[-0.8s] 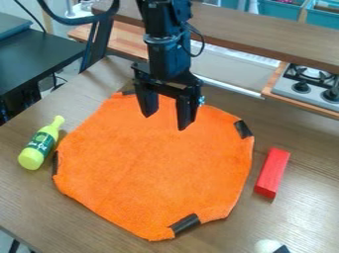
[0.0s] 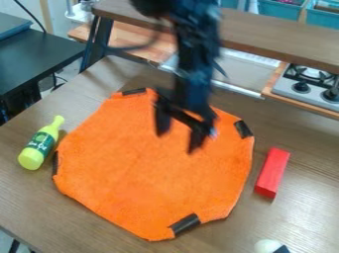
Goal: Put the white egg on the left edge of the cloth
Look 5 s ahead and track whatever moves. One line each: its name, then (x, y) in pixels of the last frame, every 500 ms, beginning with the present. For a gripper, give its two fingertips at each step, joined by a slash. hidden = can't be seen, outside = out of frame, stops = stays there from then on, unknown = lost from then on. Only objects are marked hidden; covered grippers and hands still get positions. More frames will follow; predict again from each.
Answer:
white egg with black band: (273, 251) (273, 251) (273, 251) (273, 251) (273, 251) hidden (248, 243) (216, 211) (168, 163) (126, 151) (92, 146)
black robot gripper: (160, 136)/(191, 153) (237, 186)/(262, 223) (260, 220)/(287, 245) (265, 243)/(298, 251) (264, 245)/(293, 251) (269, 251)/(288, 251) (246, 245)/(265, 251) (202, 210)/(222, 232) (156, 165)/(177, 181) (113, 154)/(135, 167) (77, 150)/(101, 162)

